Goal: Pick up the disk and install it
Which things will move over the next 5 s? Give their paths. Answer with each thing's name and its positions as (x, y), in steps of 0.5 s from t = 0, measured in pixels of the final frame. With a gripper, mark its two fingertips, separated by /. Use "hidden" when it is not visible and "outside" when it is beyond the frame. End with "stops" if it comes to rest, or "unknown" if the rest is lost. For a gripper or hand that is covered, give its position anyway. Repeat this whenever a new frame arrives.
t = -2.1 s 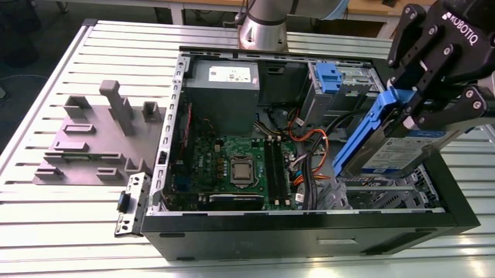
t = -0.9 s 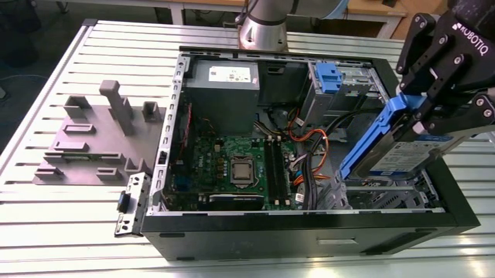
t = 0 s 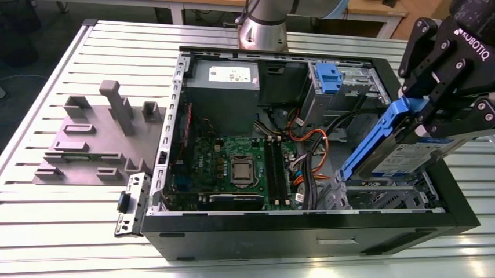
hard disk in blue caddy: (406, 145) (405, 146) (404, 148) (403, 149) (402, 150) (402, 150) (401, 151) (401, 151) (400, 153) (398, 155) (390, 163)
gripper: (396, 118)/(405, 137) (395, 120)/(404, 139) (394, 122)/(403, 141) (393, 124)/(401, 143) (391, 126)/(399, 145) (391, 127)/(399, 146) (391, 127)/(398, 146) (390, 127)/(398, 146) (389, 130)/(396, 148) (385, 133)/(393, 152) (385, 134)/(393, 152)

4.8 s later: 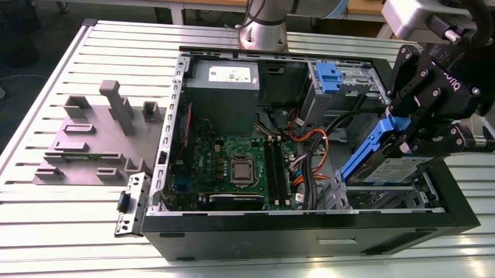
hard disk in blue caddy: (397, 156) (381, 173) (364, 190) stops
gripper: (385, 134)/(393, 152) (384, 131)/(394, 155) (382, 135)/(391, 158) (379, 141)/(386, 159) (378, 151)/(380, 157) (376, 157)/(376, 158) (372, 161)/(373, 161) (369, 164)/(369, 165) stops

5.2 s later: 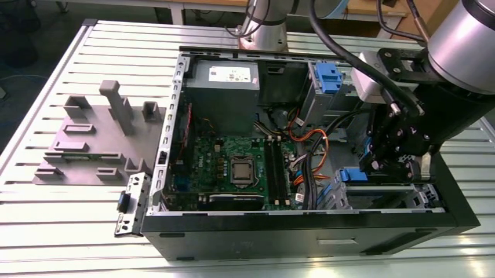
gripper: (368, 167)/(368, 167) (378, 167)/(378, 167) (392, 167)/(392, 167) (399, 166)/(399, 167) (400, 165)/(400, 166) (402, 162)/(402, 163) (402, 159)/(402, 160) (402, 156)/(402, 156) (404, 153)/(404, 154) (406, 151)/(406, 151) (406, 150)/(407, 150)

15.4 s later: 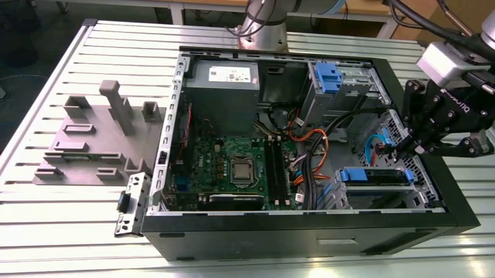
gripper: (404, 150)/(407, 154) (406, 151)/(409, 155) (401, 152)/(403, 156) (398, 157)/(401, 160) (398, 160)/(400, 164) (398, 161)/(400, 165) (397, 162)/(399, 166) (395, 163)/(397, 167) stops

